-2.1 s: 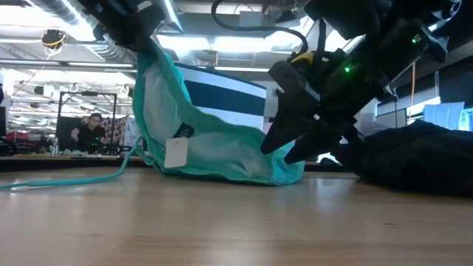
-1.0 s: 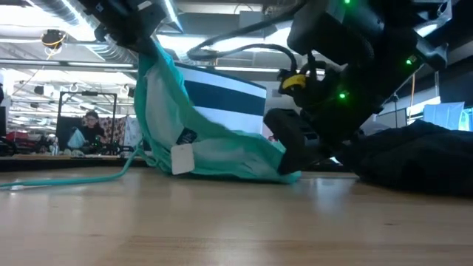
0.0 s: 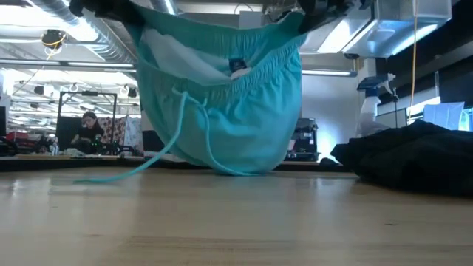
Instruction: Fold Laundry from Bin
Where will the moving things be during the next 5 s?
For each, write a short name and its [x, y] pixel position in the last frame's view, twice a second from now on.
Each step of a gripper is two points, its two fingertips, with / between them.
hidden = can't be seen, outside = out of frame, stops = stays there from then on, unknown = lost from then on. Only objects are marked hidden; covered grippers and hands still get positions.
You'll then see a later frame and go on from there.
teal drawstring shorts: [220, 94] [203, 126] [205, 136] [199, 140] [198, 140] [195, 139] [187, 134] [179, 128] [171, 128] [168, 129] [166, 132]
robot's left gripper: [142, 23]/[142, 23] [110, 113]/[109, 114] [116, 103]/[98, 107] [110, 81]/[81, 84] [137, 123]/[116, 144] [120, 133]/[104, 152] [102, 135]/[92, 147] [82, 118]/[69, 126] [72, 97]/[56, 100] [64, 102]/[47, 103] [63, 122]/[48, 127]
robot's right gripper: [299, 24]/[299, 24] [293, 37]/[293, 37] [285, 50]/[285, 50] [283, 53]/[283, 53] stops

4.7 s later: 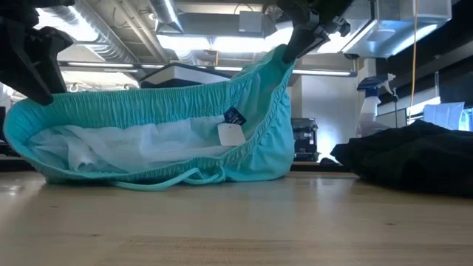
teal drawstring shorts: [167, 130] [166, 134] [175, 129] [197, 114] [196, 123] [195, 126] [194, 129] [206, 116] [219, 102] [236, 88] [228, 85]
robot's left gripper: [64, 103]/[47, 104] [56, 129]/[41, 135] [60, 131]/[60, 131] [119, 31]/[119, 31] [124, 37]/[124, 37] [124, 38]/[124, 38] [126, 43]/[126, 43] [125, 44]/[125, 44] [136, 26]/[136, 26] [136, 7]/[136, 7] outside
robot's right gripper: [283, 54]/[283, 54] [283, 55]/[283, 55] [286, 56]/[286, 56] [290, 47]/[290, 47] [295, 106]/[304, 109] [309, 135]/[321, 139] [318, 167]/[331, 169] [332, 168]/[336, 168] [321, 53]/[321, 53] outside [310, 10]/[311, 10]

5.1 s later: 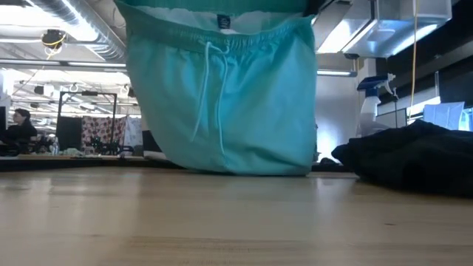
teal drawstring shorts: [225, 85] [214, 84] [198, 117] [208, 147] [234, 165] [240, 171] [240, 172] [240, 174] [240, 177] [240, 180] [240, 182]
robot's left gripper: outside outside [118, 41]/[118, 41] outside outside [71, 58]/[62, 56] [132, 128]/[127, 130] outside [44, 116]/[21, 111] [103, 140]/[99, 141] [115, 158]/[112, 159]
robot's right gripper: [306, 12]/[306, 11] [289, 7]/[289, 7] [313, 63]/[313, 63] [363, 130]/[363, 132] outside/[422, 84] [371, 88]/[359, 102] [253, 108]/[258, 113] [246, 126]/[253, 128] [253, 126]/[261, 125] [215, 87]/[222, 95] [185, 56]/[192, 74]

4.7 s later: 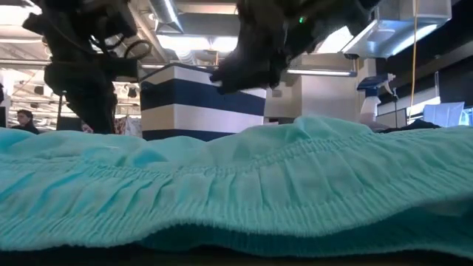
teal drawstring shorts: [240, 182] [239, 182] [238, 182] [237, 179] [240, 178] [239, 179] [238, 181] [236, 181] [235, 180] [234, 179] [231, 176]
robot's left gripper: [114, 142]/[111, 142] [117, 166]/[115, 171] [125, 158]/[125, 158] [129, 118]/[129, 118] [121, 116]/[121, 116] [133, 103]/[131, 100] [114, 136]/[111, 138] [136, 166]/[132, 171] [146, 164]/[146, 164] [154, 123]/[154, 123] [155, 92]/[155, 92]
robot's right gripper: [209, 73]/[217, 84] [178, 102]/[185, 116] [233, 191]/[237, 189] [266, 210]/[266, 204] [302, 220]/[297, 214] [301, 146]/[296, 150] [238, 95]/[239, 109] [239, 99]/[240, 111] stops

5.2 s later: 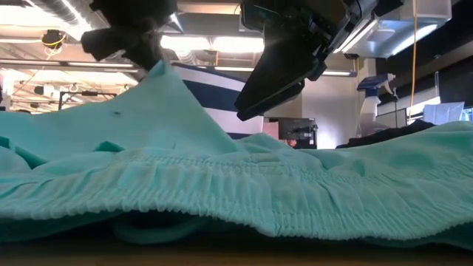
teal drawstring shorts: [228, 173] [231, 176] [234, 180] [234, 180] [234, 181] [234, 181] [235, 183] [233, 184] stops
robot's left gripper: [165, 79]/[165, 79] [174, 78]/[174, 78] [187, 109]/[186, 110] [176, 116]/[166, 115] [159, 146]/[152, 147] [165, 135]/[150, 128] [143, 143]/[125, 137] [139, 119]/[119, 109] [154, 96]/[133, 84] [155, 90]/[133, 77] [158, 88]/[136, 75]
robot's right gripper: [237, 101]/[239, 110] [237, 103]/[241, 111] [254, 121]/[258, 123] [255, 121]/[258, 123] [255, 121]/[259, 124] [254, 120]/[258, 123] [250, 118]/[255, 121] [248, 116]/[253, 119] [210, 104]/[214, 106] [203, 122]/[202, 124] [188, 129]/[181, 132]

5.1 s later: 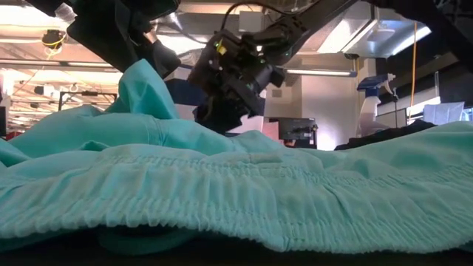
robot's left gripper: [158, 88]/[136, 75] [158, 89]/[137, 75] [154, 97]/[139, 90] [142, 89]/[131, 82] [143, 122]/[132, 114] [90, 163]/[70, 151] [123, 126]/[115, 117] [102, 157]/[99, 150] [95, 167]/[83, 160] [105, 160]/[95, 154] [106, 148]/[106, 148]
robot's right gripper: [189, 136]/[182, 139] [194, 143]/[191, 144] [207, 147]/[206, 147] [201, 144]/[201, 144] [217, 152]/[217, 152] [222, 153]/[222, 153] [224, 155]/[224, 155] [223, 156]/[223, 155] [224, 156]/[224, 156] [224, 156]/[224, 156] [225, 151]/[225, 151]

